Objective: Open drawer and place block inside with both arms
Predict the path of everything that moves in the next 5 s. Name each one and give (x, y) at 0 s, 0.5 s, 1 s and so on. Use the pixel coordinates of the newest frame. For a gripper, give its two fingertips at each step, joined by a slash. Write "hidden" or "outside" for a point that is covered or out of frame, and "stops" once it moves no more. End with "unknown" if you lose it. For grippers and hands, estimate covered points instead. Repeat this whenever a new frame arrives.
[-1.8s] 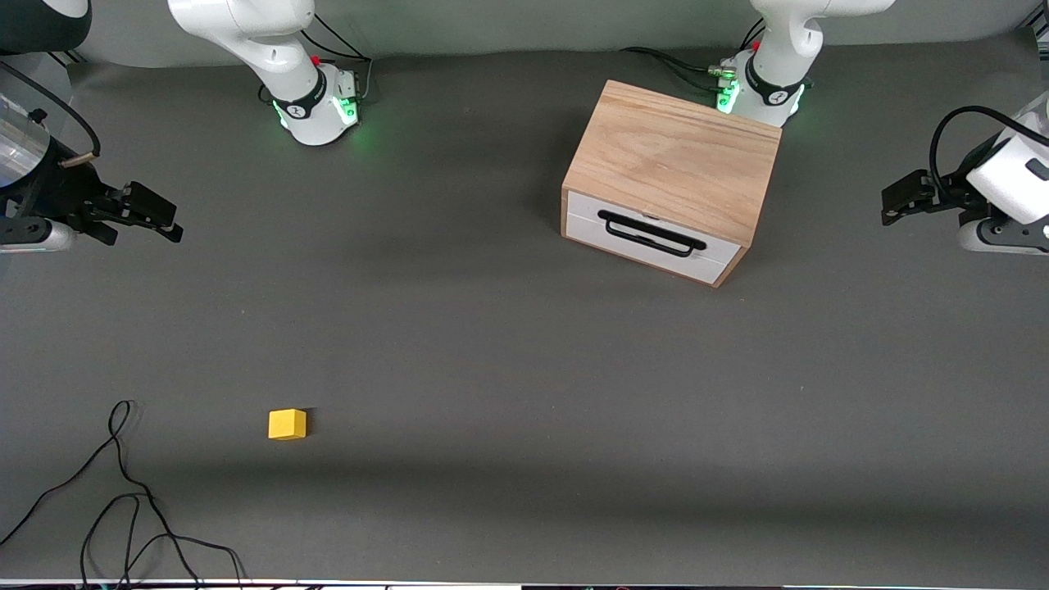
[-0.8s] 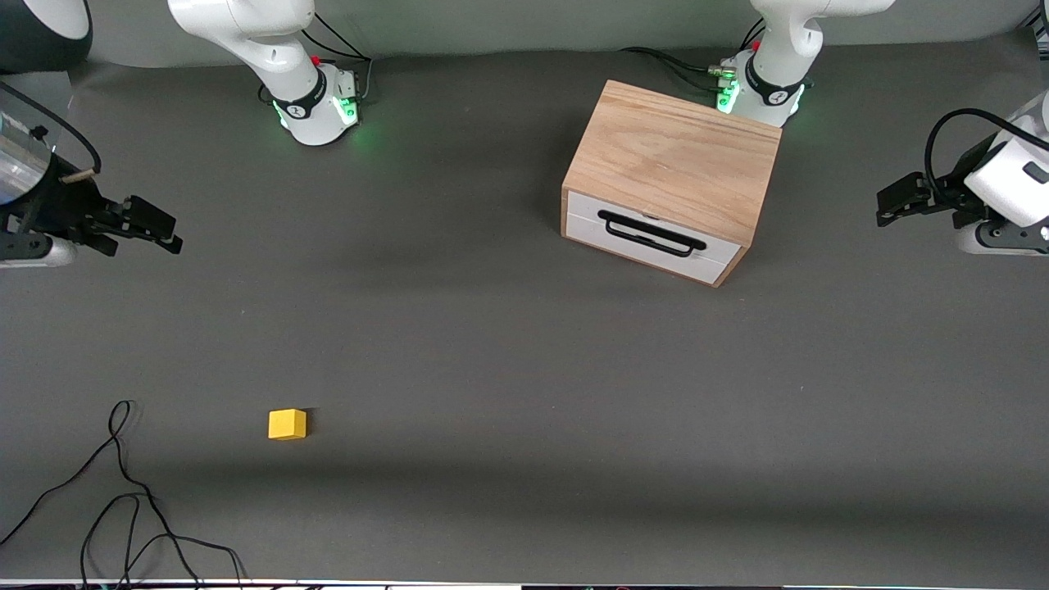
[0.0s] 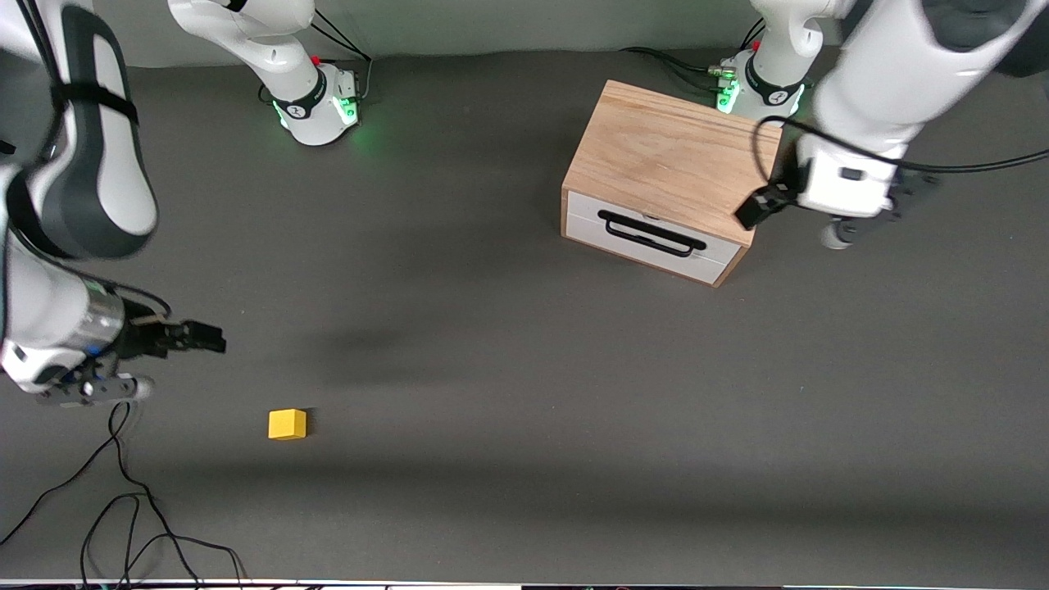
yellow block: (287, 424) (287, 424) (287, 424) (287, 424) (284, 424) (283, 426) (284, 426) (284, 426) (282, 428) (276, 429) (224, 402)
white-fronted wooden drawer: (669, 193) (669, 193) (669, 193) (669, 193) (669, 193) (669, 193) (668, 195) (667, 198) (661, 213) (656, 225) (652, 234)
robot's left gripper: (747, 224)/(801, 190) (660, 228)/(690, 177) (639, 245)/(665, 196) (638, 280)/(662, 235) (634, 283)/(658, 240) (633, 281)/(654, 239) (631, 284)/(652, 242) (629, 290)/(648, 247) (626, 309)/(642, 265) (620, 325)/(635, 280) (615, 336)/(630, 291)
robot's right gripper: (170, 353)/(223, 349) (220, 407)/(266, 405) (240, 423)/(284, 421) (251, 430)/(293, 428) (252, 431)/(293, 427) (267, 432)/(278, 431) (256, 433)/(263, 432) (248, 432)/(274, 430) (256, 435)/(299, 430) (267, 437)/(292, 435) (219, 428)/(247, 425)

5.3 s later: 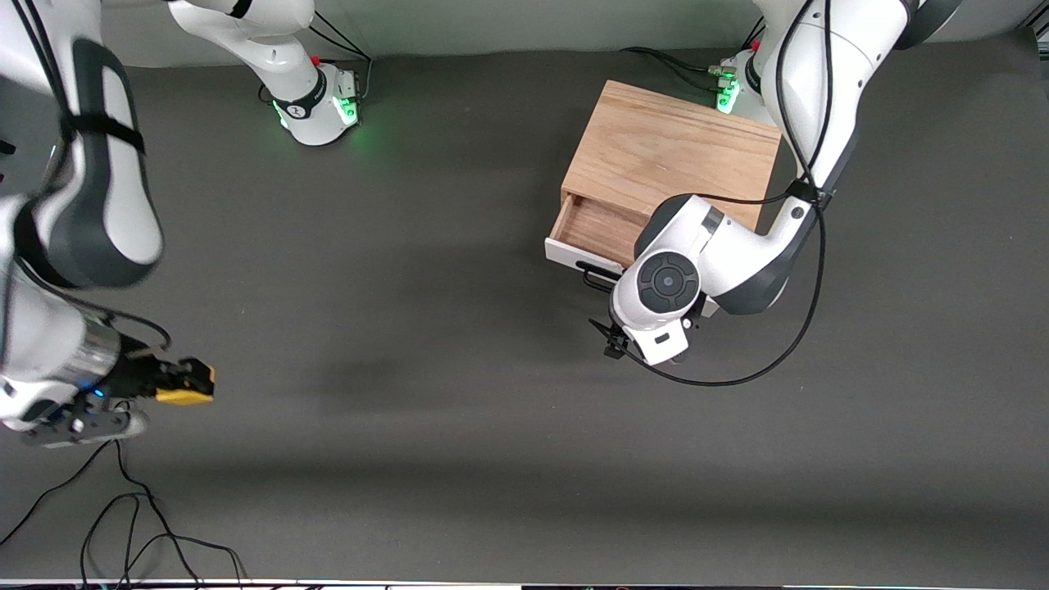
yellow block: (189, 383) (179, 329) (250, 308) (329, 291) (424, 284) hidden hidden hidden hidden hidden (597, 252)
white-fronted wooden drawer: (649, 239) (647, 243) (646, 246) (644, 251) (640, 263) stops
robot's left gripper: (613, 341)/(628, 296) (610, 344)/(627, 300) (606, 345)/(623, 301) (603, 352)/(620, 308) (596, 367)/(612, 323) (608, 398)/(623, 351) (724, 418)/(744, 368) (829, 354)/(875, 320) (877, 300)/(938, 288) (878, 271)/(945, 272) (888, 264)/(958, 264)
robot's right gripper: (178, 394)/(210, 390) (164, 337)/(199, 331) (233, 310)/(268, 310) (317, 297)/(352, 299) (413, 288)/(447, 294) (481, 276)/(513, 284) (535, 256)/(566, 263) (568, 244)/(596, 250) (578, 250)/(605, 258) (580, 252)/(613, 261) (568, 247)/(618, 260)

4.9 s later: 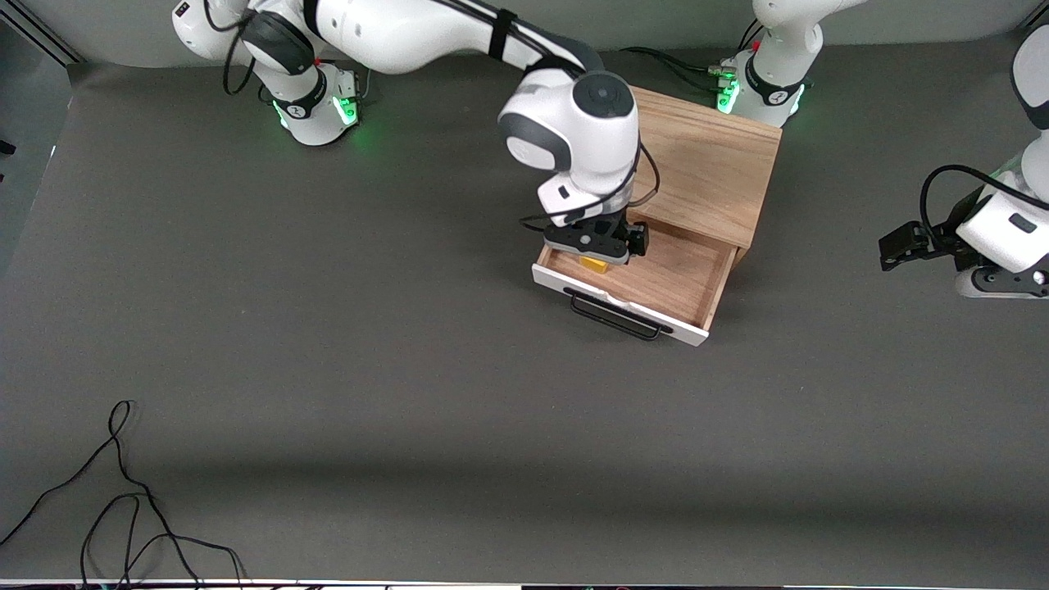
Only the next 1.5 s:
robot's left gripper: (886, 265)/(955, 265) (900, 260)/(972, 259) (900, 255)/(973, 255) (902, 242)/(975, 242)
robot's right gripper: (576, 248)/(624, 260) (465, 293)/(521, 308) (266, 342)/(324, 351) (152, 295)/(207, 303)

